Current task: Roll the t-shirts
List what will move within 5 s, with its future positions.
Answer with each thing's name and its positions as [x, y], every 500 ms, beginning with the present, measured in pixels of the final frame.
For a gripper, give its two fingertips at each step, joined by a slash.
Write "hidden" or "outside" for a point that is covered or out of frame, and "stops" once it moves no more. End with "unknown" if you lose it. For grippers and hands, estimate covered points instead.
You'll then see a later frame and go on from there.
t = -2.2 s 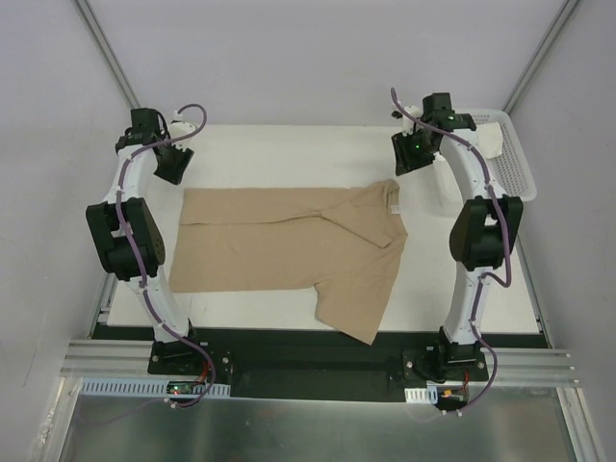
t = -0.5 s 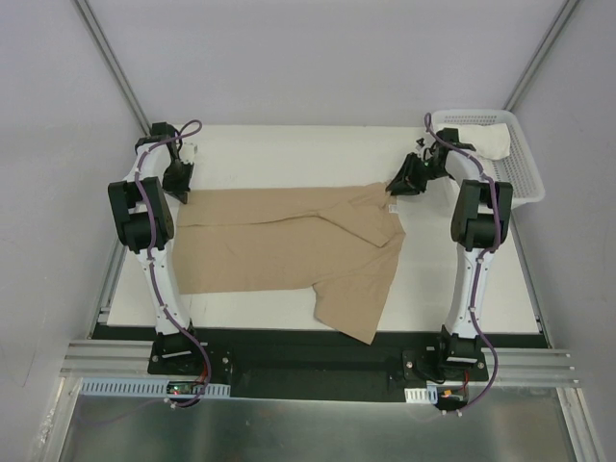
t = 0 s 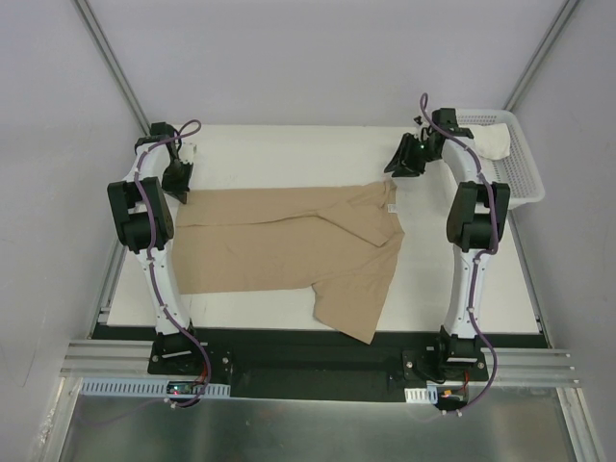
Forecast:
robot's left gripper: [184, 201]/[185, 201] [183, 200]/[185, 200] [181, 200]/[183, 200] [169, 202]/[170, 203] [170, 202]/[172, 202] [195, 193]/[197, 193] [187, 200]/[188, 200] [181, 201]/[182, 201] [183, 201]/[184, 201] [184, 201]/[185, 201] [183, 183]/[185, 183]
robot's right gripper: [385, 172]/[392, 175] [385, 184]/[392, 186] [388, 186]/[388, 186] [390, 176]/[390, 176] [380, 173]/[388, 179] [378, 180]/[384, 183] [385, 184]/[385, 184] [392, 185]/[395, 187] [393, 172]/[398, 174] [389, 186]/[390, 187] [392, 183]/[394, 184]

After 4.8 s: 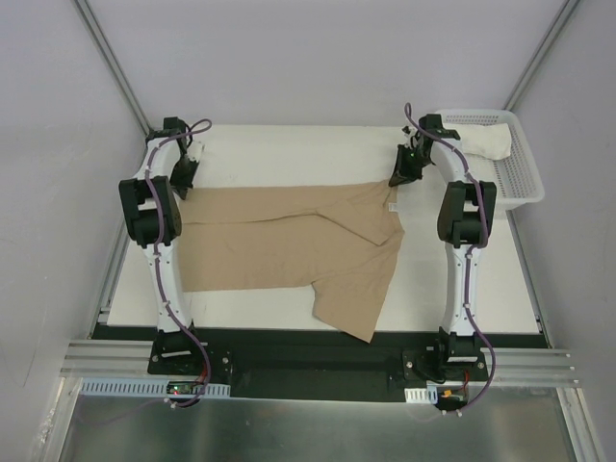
tan t-shirt: [295, 244] [290, 238] [289, 237] [289, 237] [289, 237] [289, 237] [289, 237] [289, 237] [289, 237] [289, 237] [294, 229]
robot's left gripper: [183, 197]/[184, 197] [186, 178]/[190, 179] [187, 147]/[205, 150] [201, 188]/[217, 191] [200, 191]/[216, 193] [199, 191]/[215, 194] [193, 206]/[209, 208] [215, 215]/[230, 218] [241, 224]/[254, 228] [205, 188]/[219, 190] [204, 194]/[213, 195]
robot's right gripper: [391, 184]/[392, 185] [391, 178]/[394, 179] [363, 180]/[369, 178] [346, 202]/[353, 198] [340, 202]/[347, 199] [343, 203]/[343, 203] [312, 243]/[317, 236] [337, 213]/[344, 207] [371, 193]/[379, 189] [380, 185]/[383, 183] [390, 179]/[390, 179]

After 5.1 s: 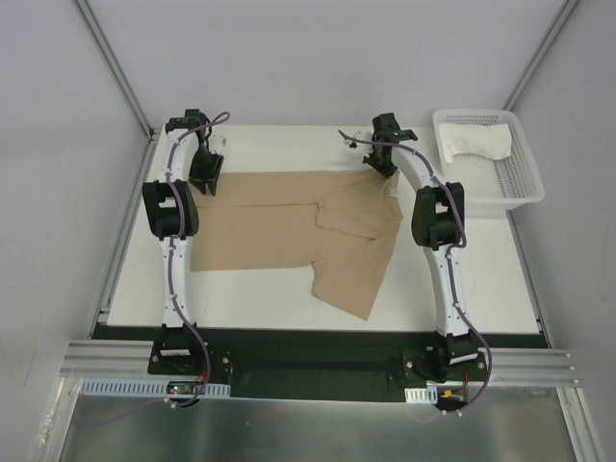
robot's left gripper: [204, 192]/[213, 194] [199, 160]/[216, 164] [180, 168]/[210, 175] [162, 232]/[193, 228] [153, 242]/[184, 235] [154, 246]/[184, 239] [156, 253]/[184, 245] [162, 260]/[188, 253] [168, 256]/[181, 253] [170, 256]/[176, 255] [174, 258]/[181, 256]
robot's right gripper: [389, 175]/[389, 175] [391, 169]/[398, 161] [383, 220]/[392, 195] [376, 300]/[368, 287] [372, 309]/[364, 302] [367, 308]/[360, 302] [360, 303]/[360, 303] [354, 287]/[354, 287] [357, 284]/[357, 284] [358, 280]/[358, 280] [359, 274]/[359, 274]

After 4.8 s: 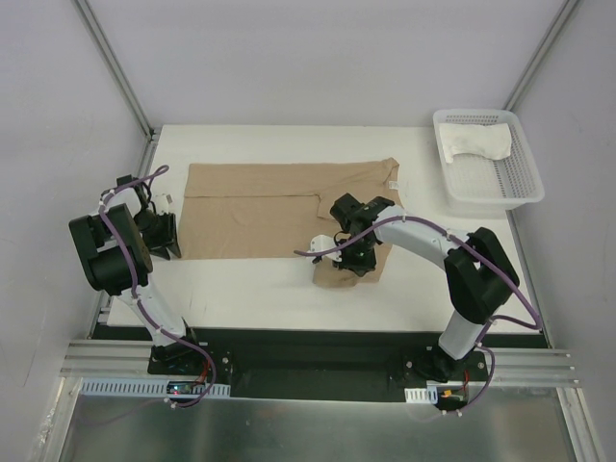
tan t-shirt: [295, 216] [295, 217] [294, 217] [294, 208] [294, 202] [294, 199] stops
robot's left gripper: [171, 257]/[180, 255] [177, 258]/[179, 257] [177, 258]/[179, 258] [175, 242]/[176, 241] [174, 214]/[176, 214] [177, 207]/[179, 207] [177, 203]/[178, 202] [181, 198]/[182, 198] [168, 202]/[186, 201] [184, 222]/[199, 221] [188, 226]/[197, 226]
robot's right gripper: [359, 275]/[359, 275] [359, 273]/[359, 273] [373, 262]/[373, 262] [390, 226]/[390, 226] [386, 183]/[386, 183] [381, 166]/[381, 166] [378, 160]/[378, 160] [378, 164]/[378, 164] [387, 181]/[400, 169] [393, 215]/[404, 206] [392, 223]/[398, 218]

